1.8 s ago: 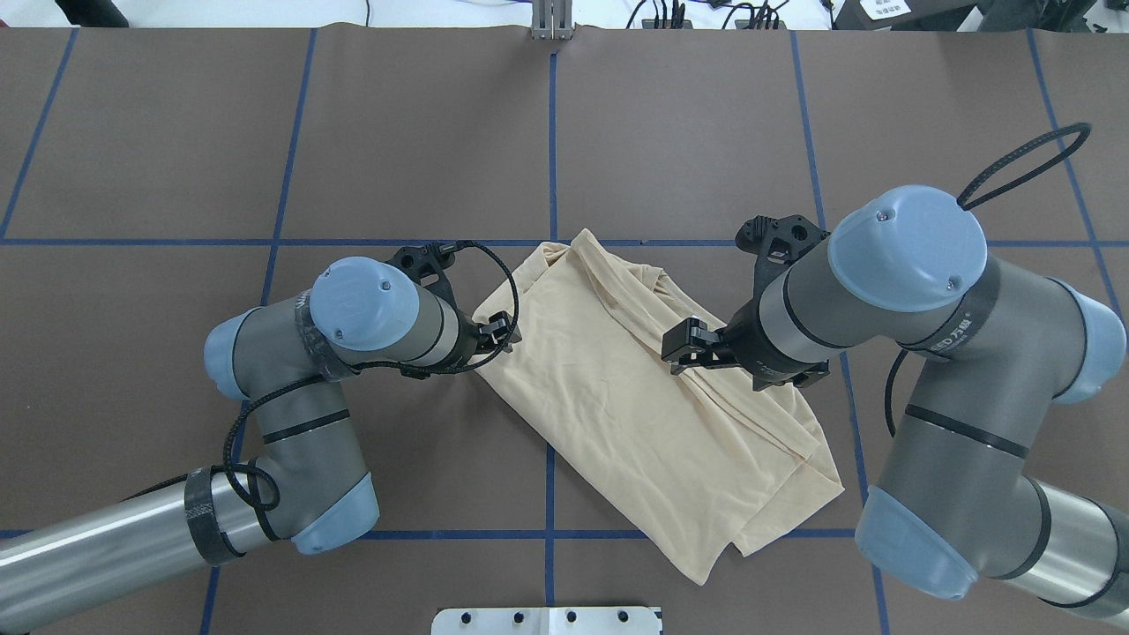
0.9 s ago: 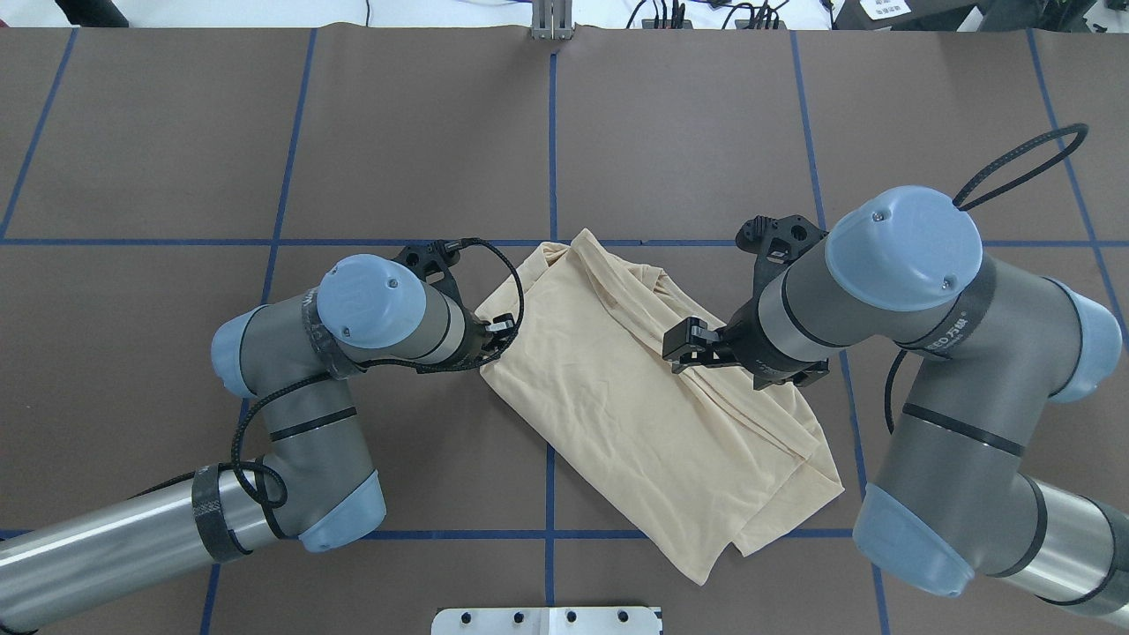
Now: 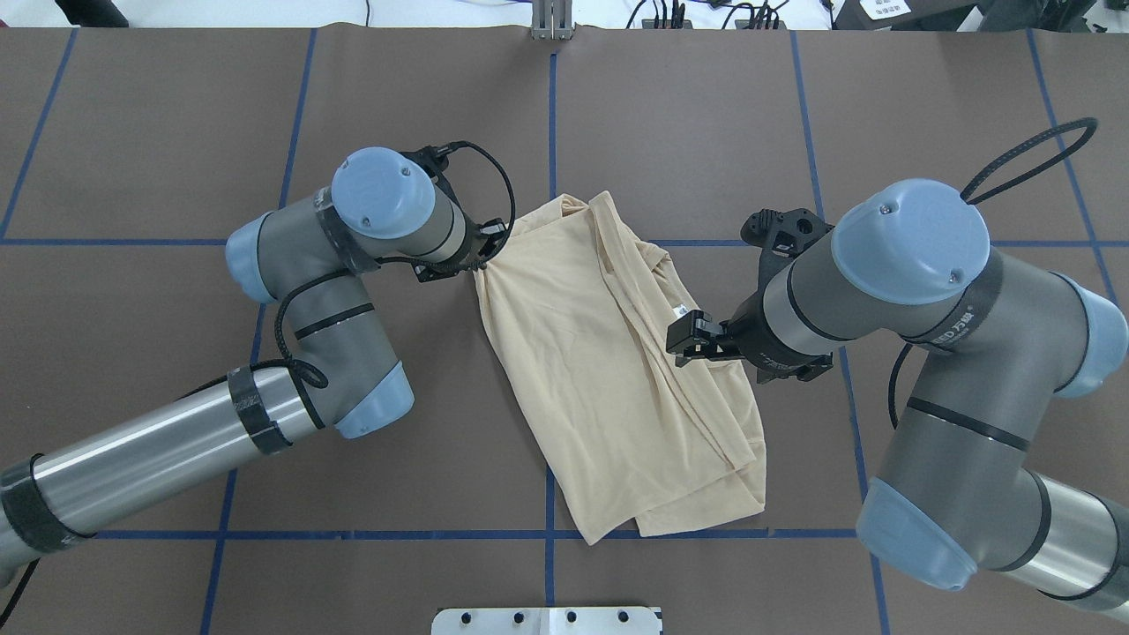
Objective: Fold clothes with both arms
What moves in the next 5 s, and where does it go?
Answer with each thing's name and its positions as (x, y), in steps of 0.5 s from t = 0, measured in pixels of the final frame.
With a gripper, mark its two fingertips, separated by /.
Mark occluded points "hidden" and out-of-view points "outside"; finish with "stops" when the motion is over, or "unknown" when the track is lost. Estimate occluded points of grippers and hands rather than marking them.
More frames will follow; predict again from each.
beige shirt: (621, 367) (592, 334) (571, 310) (570, 310) (570, 310) (570, 310) (570, 310) (570, 310) (570, 310) (574, 318) (575, 321)
robot's left gripper: (478, 263)/(479, 262) (476, 190)/(477, 189) (474, 154)/(486, 147) (426, 154)/(481, 128) (384, 179)/(442, 153) (379, 186)/(436, 161) stops
robot's right gripper: (681, 360)/(755, 375) (687, 345)/(761, 360) (690, 338)/(763, 354) (674, 350)/(747, 353) (633, 394)/(701, 379) (611, 415)/(665, 396) (623, 430)/(649, 420) (640, 416)/(641, 416) (655, 416)/(657, 415) (684, 440)/(685, 439) (668, 416)/(714, 402)

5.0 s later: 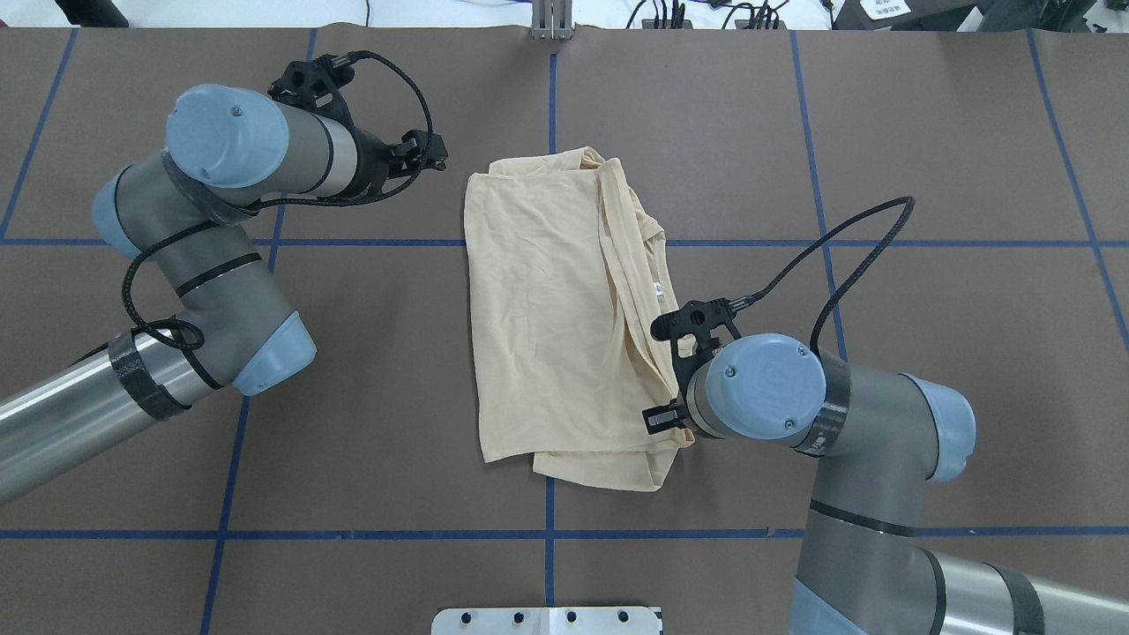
beige shirt: (575, 321) (575, 321) (575, 321) (575, 321) (582, 317) (589, 314) stops
robot's right gripper: (669, 419)/(712, 406) (642, 379)/(707, 359) (639, 376)/(701, 355) (654, 372)/(715, 350) (698, 354)/(759, 332) (717, 323)/(778, 300) (641, 260)/(702, 239) (603, 231)/(660, 211) (606, 245)/(661, 224) (620, 244)/(675, 221) (663, 217)/(716, 191)

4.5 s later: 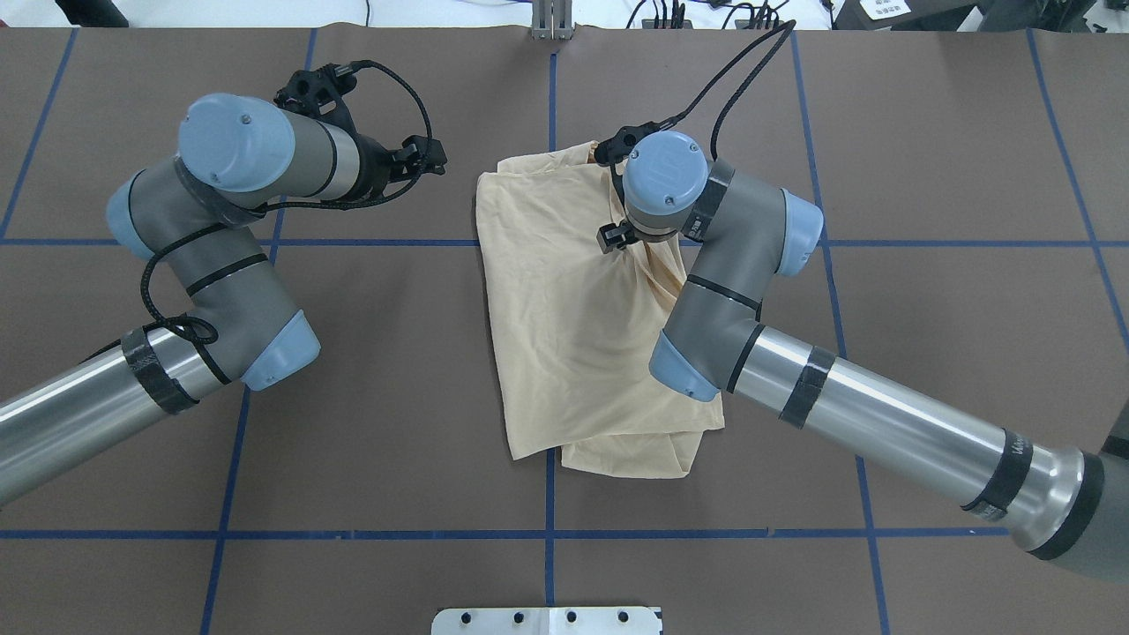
robot's left gripper: (384, 192)/(439, 168) (386, 192)/(441, 167) (390, 189)/(446, 164) (405, 180)/(462, 154) (437, 240)/(492, 207) (463, 341)/(516, 302) (463, 347)/(518, 306) (460, 333)/(516, 291) (454, 319)/(509, 278) (453, 318)/(510, 276) (449, 309)/(505, 267)
robot's right gripper: (623, 242)/(677, 219) (667, 216)/(720, 189) (703, 195)/(756, 166) (696, 190)/(752, 167) (695, 222)/(756, 218) (673, 254)/(737, 262) (664, 282)/(727, 285) (668, 282)/(711, 284) (659, 275)/(685, 276) (674, 285)/(696, 285) (675, 289)/(688, 289)

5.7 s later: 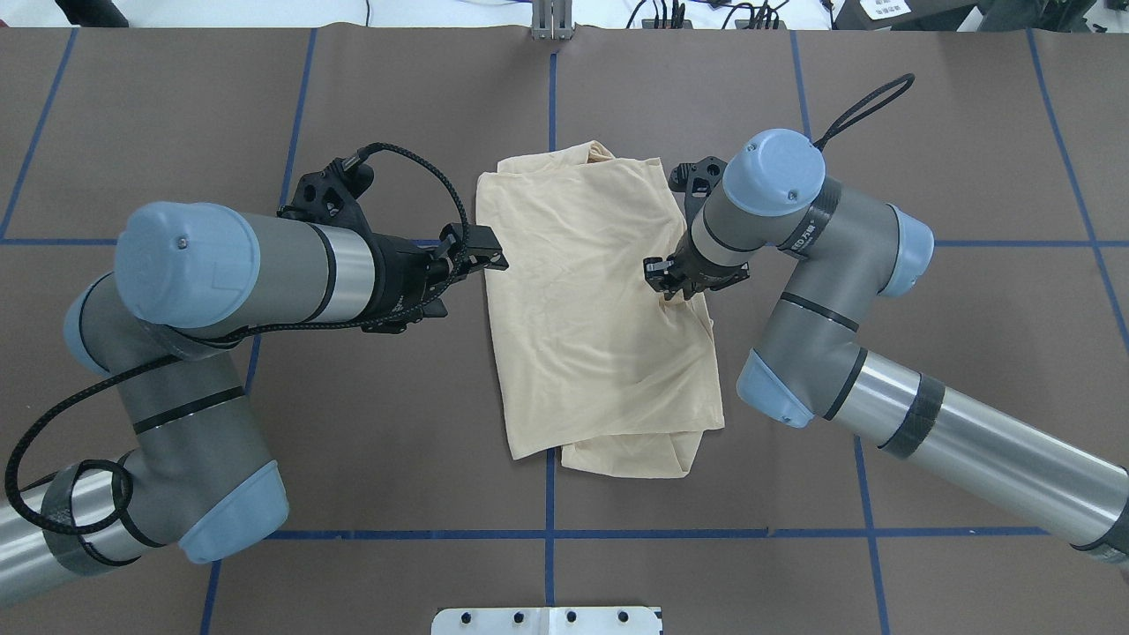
robot's left gripper: (446, 304)/(502, 261) (446, 305)/(502, 262) (446, 304)/(502, 261) (446, 304)/(502, 261) (445, 304)/(501, 262) (444, 305)/(500, 263) (451, 322)/(506, 279) (482, 402)/(536, 362) (488, 418)/(541, 381) (495, 426)/(547, 391) (504, 443)/(556, 409)
robot's right gripper: (667, 294)/(684, 294) (668, 297)/(692, 296) (680, 296)/(680, 296) (682, 288)/(683, 288) (695, 291)/(696, 291) (684, 291)/(716, 289) (674, 279)/(735, 277) (682, 286)/(745, 288) stops

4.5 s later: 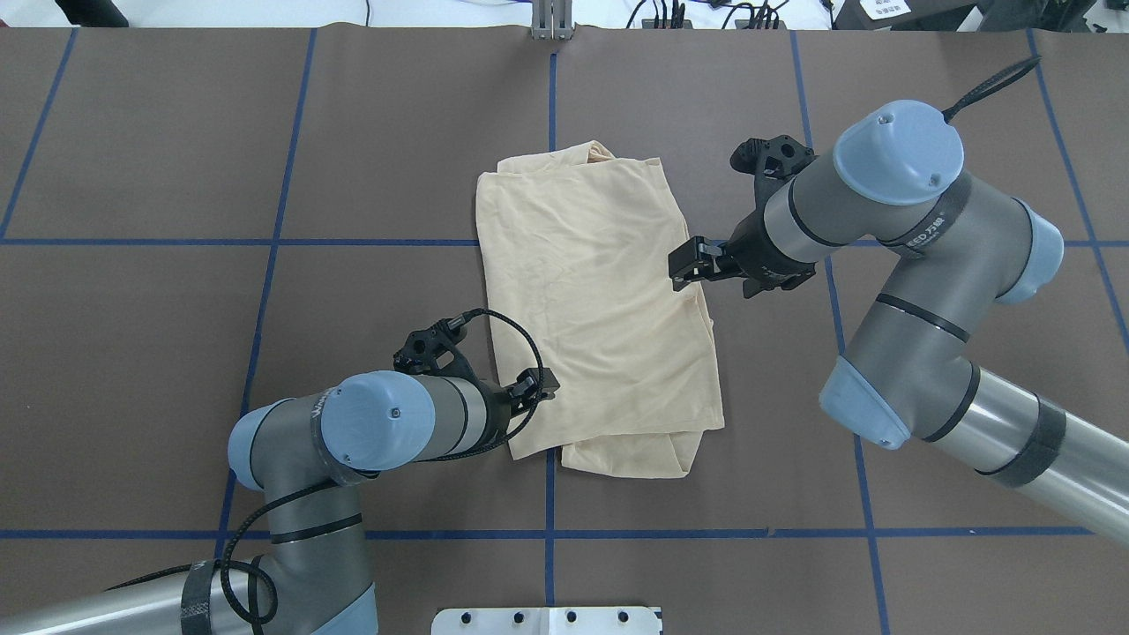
robot's left gripper: (496, 427)/(548, 392) (504, 445)/(557, 411) (507, 454)/(559, 421) (513, 452)/(557, 424) (515, 452)/(557, 426) (526, 446)/(553, 430) (536, 439)/(544, 434) (543, 433)/(544, 432) stops
robot's right gripper: (677, 284)/(741, 291) (677, 284)/(741, 291) (677, 284)/(742, 290) (678, 284)/(743, 290) (679, 284)/(743, 291) (681, 285)/(745, 292) (683, 286)/(747, 292) (673, 302)/(738, 316) (648, 348)/(710, 376) (652, 388)/(714, 418) (647, 420)/(709, 448)

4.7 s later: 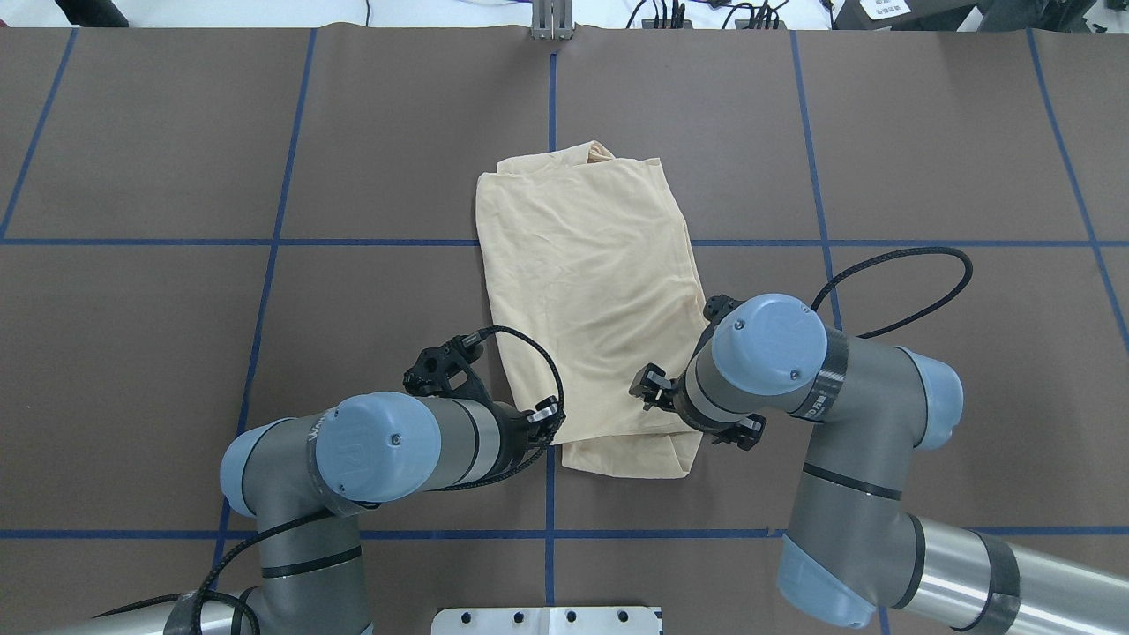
beige shirt: (598, 309) (598, 309) (598, 309) (598, 309) (598, 309) (598, 309) (598, 314) (598, 334) (598, 378) (594, 385) (587, 353)
robot's left gripper: (545, 434)/(546, 434) (545, 435)/(546, 434) (544, 435)/(546, 434) (543, 436)/(545, 435) (543, 437)/(545, 436) (544, 437)/(546, 436) (545, 437)/(547, 436) (553, 463)/(555, 462) (563, 540)/(565, 539) (554, 505)/(556, 504) (518, 369)/(520, 368)
robot's right gripper: (650, 405)/(713, 435) (645, 420)/(707, 448) (646, 418)/(708, 445) (650, 424)/(701, 446) (654, 421)/(699, 441) (671, 422)/(685, 428) (678, 425)/(679, 425) (678, 454)/(679, 454) (673, 514)/(674, 514) (680, 438)/(681, 438) (651, 306)/(652, 306)

